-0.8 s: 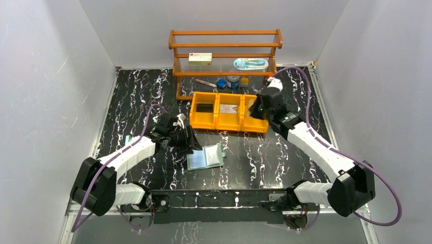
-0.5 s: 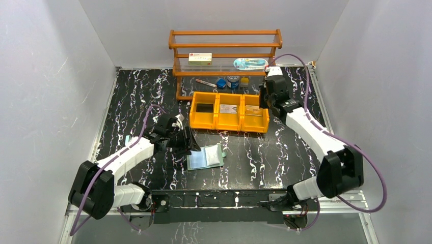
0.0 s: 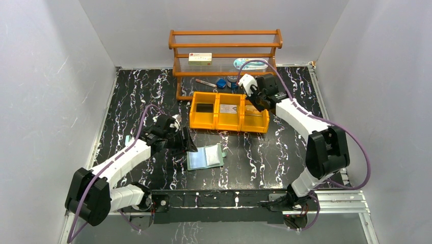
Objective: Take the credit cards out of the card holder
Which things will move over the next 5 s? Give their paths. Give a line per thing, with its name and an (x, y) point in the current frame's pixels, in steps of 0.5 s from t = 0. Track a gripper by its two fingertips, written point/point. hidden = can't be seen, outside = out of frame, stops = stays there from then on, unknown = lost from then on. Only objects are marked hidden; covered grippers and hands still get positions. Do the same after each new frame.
left gripper: (197, 150)/(188, 152) (195, 151)/(186, 152) (195, 151)/(185, 152) (195, 151)/(185, 153) (194, 152)/(185, 153) (190, 146)/(181, 151) (181, 144)/(173, 149) (171, 144)/(165, 150) (166, 145)/(160, 151) (167, 146)/(161, 152) (172, 147)/(165, 153)
right gripper: (253, 104)/(260, 111) (251, 110)/(259, 114) (249, 107)/(257, 112) (247, 103)/(254, 111) (244, 100)/(252, 110) (232, 113)/(243, 120) (205, 147)/(213, 148) (191, 157)/(200, 157) stops

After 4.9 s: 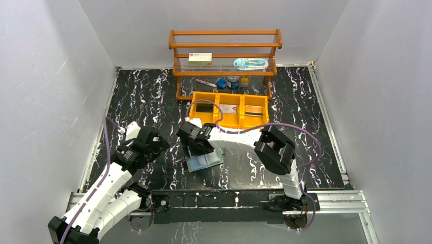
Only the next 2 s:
light green card holder: (205, 158) (201, 159) (197, 160) stops
left gripper: (169, 146)/(163, 152) (180, 150)/(172, 156) (190, 155)/(181, 161) (195, 153)/(186, 158) (192, 142)/(183, 146)
right gripper: (190, 155)/(198, 156) (195, 156)/(203, 157) (201, 158)/(208, 158) (207, 152)/(215, 153) (215, 137)/(223, 140)

